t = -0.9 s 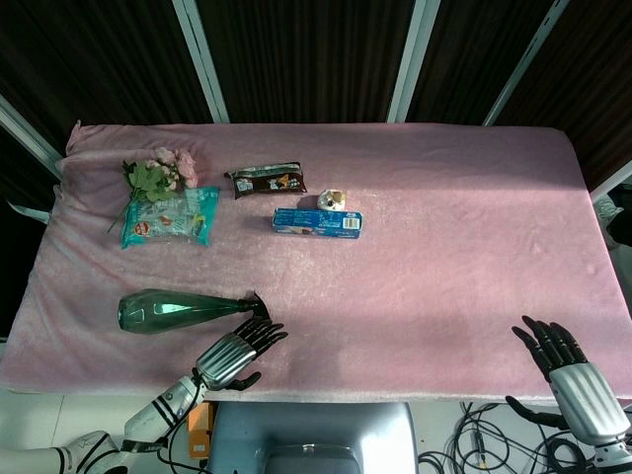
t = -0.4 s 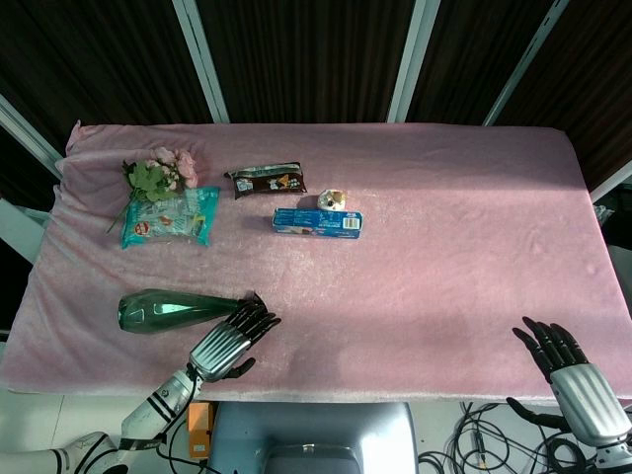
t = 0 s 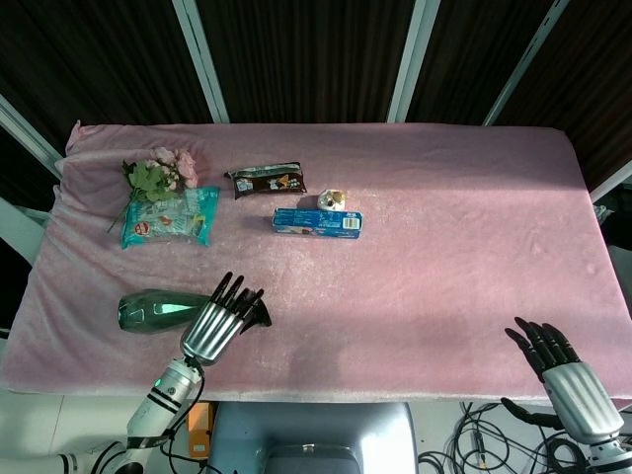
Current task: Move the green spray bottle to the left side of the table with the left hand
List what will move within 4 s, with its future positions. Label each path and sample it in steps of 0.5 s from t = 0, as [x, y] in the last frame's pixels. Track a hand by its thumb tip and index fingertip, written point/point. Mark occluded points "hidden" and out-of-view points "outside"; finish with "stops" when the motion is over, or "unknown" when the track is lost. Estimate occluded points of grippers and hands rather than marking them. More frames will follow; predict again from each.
green spray bottle: [186, 311] [186, 311] [184, 312] [192, 297] [184, 276] [168, 266] [165, 275] stops
left robot hand: [247, 322]/[263, 290] [235, 316]/[242, 289] [228, 315]/[230, 296] [233, 308]/[237, 290] [203, 288]/[189, 261] [170, 277]/[141, 243] [163, 284]/[132, 252] [165, 286]/[135, 253] [162, 285]/[140, 239]

